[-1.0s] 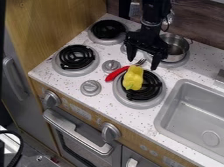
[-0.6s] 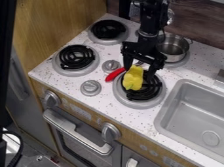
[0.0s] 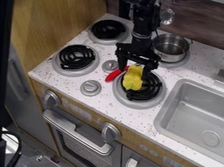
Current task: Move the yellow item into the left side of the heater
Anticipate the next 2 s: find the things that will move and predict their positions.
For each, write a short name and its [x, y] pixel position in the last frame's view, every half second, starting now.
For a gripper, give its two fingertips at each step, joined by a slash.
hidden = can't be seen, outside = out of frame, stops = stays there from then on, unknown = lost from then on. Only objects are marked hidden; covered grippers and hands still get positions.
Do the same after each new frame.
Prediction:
yellow bell pepper: [133, 78] [135, 79] [128, 72] [95, 50] [73, 48]
robot gripper: [122, 71]/[143, 81] [124, 79]/[146, 85] [118, 71]/[138, 77] [84, 52]/[105, 55] [62, 50]/[84, 52]

